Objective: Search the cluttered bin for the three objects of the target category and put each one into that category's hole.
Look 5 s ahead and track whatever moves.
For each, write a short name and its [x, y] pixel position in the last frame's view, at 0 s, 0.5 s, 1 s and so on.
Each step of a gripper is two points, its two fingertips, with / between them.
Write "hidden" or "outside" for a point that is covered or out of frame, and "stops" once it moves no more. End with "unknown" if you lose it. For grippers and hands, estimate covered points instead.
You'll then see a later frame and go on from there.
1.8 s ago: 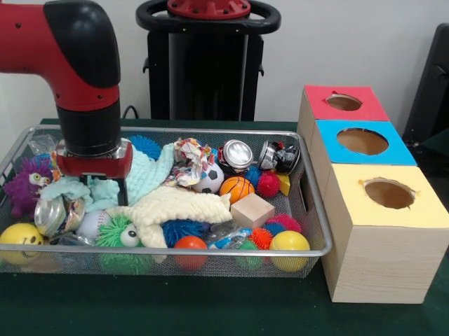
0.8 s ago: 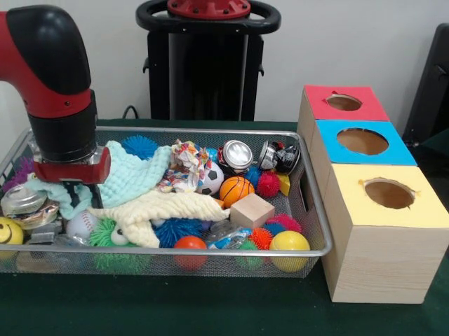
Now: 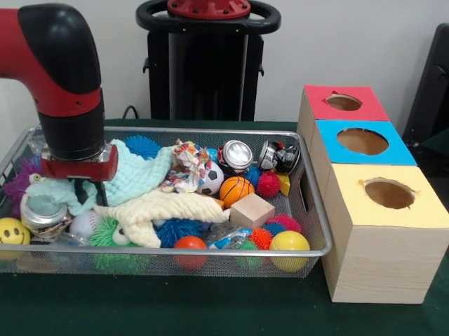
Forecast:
mint green cloth: [109, 178] [123, 195] [154, 188] [183, 180] [188, 174] [191, 168] [205, 152] [224, 130] [221, 159] [216, 180] [216, 180]
pale yellow cloth: [160, 212] [180, 210] [210, 207] [236, 203] [241, 200] [243, 195] [245, 181] [247, 167] [251, 193] [253, 211] [253, 211]
yellow plush duck: hidden hidden hidden hidden hidden [161, 191] [156, 192] [149, 192] stops
crushed silver can: [45, 213] [51, 211] stops
gripper: [97, 211]/[89, 211] [138, 210]/[138, 210] [200, 203]/[200, 203] [221, 190]/[221, 190] [224, 180]/[224, 180] [228, 165]/[228, 165] [239, 141]/[239, 141] [254, 115]/[254, 115] [258, 112]/[245, 111] [264, 113]/[236, 110] [248, 116]/[221, 113]

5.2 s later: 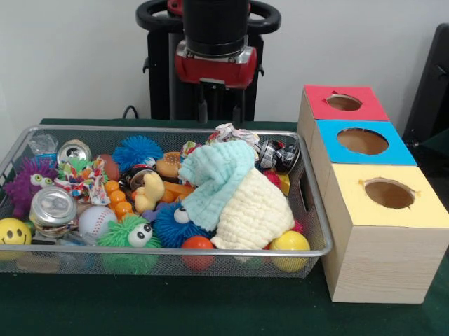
yellow plush duck: [149, 192] [149, 192] [149, 192] [149, 192] [149, 192] [149, 192] [149, 194] [150, 196] [149, 195] [142, 195] [140, 195]
gripper: [232, 124]/[205, 121] [203, 140]/[178, 137] [196, 145]/[172, 141] [183, 150]/[159, 146] [172, 157]/[149, 154] [172, 166]/[149, 163] [175, 177]/[151, 175] [172, 186]/[149, 184] [162, 195]/[139, 193] [149, 197]/[135, 196] [143, 196]/[142, 196]

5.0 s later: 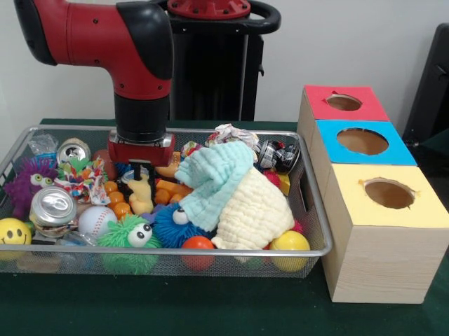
yellow plush duck: [140, 195] [140, 195] [136, 194] [140, 188] [157, 170] [179, 157] [205, 152] [232, 139] [250, 124] [256, 115] [262, 102]
gripper: [143, 196]/[142, 196] [143, 196]/[142, 196] [139, 194]/[138, 194] [143, 189]/[142, 189] [154, 173]/[153, 173] [181, 154]/[180, 154] [207, 151]/[206, 151] [231, 139]/[230, 139] [250, 123]/[249, 123] [256, 113]/[255, 113] [261, 100]/[260, 100]

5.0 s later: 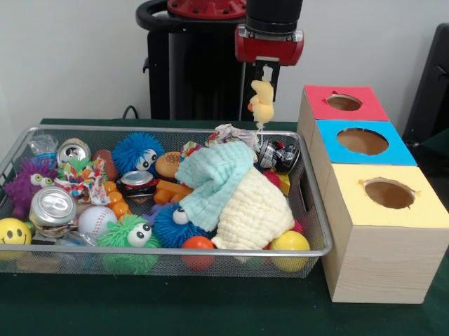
yellow plush duck: [262, 102] [281, 90] [293, 82] [300, 75] [311, 68] [326, 64] [331, 70] [330, 84] [338, 91] [345, 92] [347, 93]
gripper: [261, 100]/[260, 100] [279, 88]/[278, 88] [292, 81]/[291, 81] [298, 73]/[297, 73] [306, 68]/[305, 68] [324, 62]/[323, 62] [329, 68]/[328, 67] [326, 81]/[326, 81] [335, 88]/[334, 88] [341, 90]/[341, 90] [344, 91]/[342, 91]

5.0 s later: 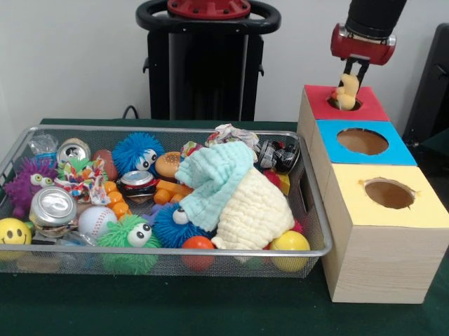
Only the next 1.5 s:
gripper: [343, 91]/[342, 91] [356, 95]/[334, 91] [355, 96]/[334, 92] [347, 99]/[325, 95]

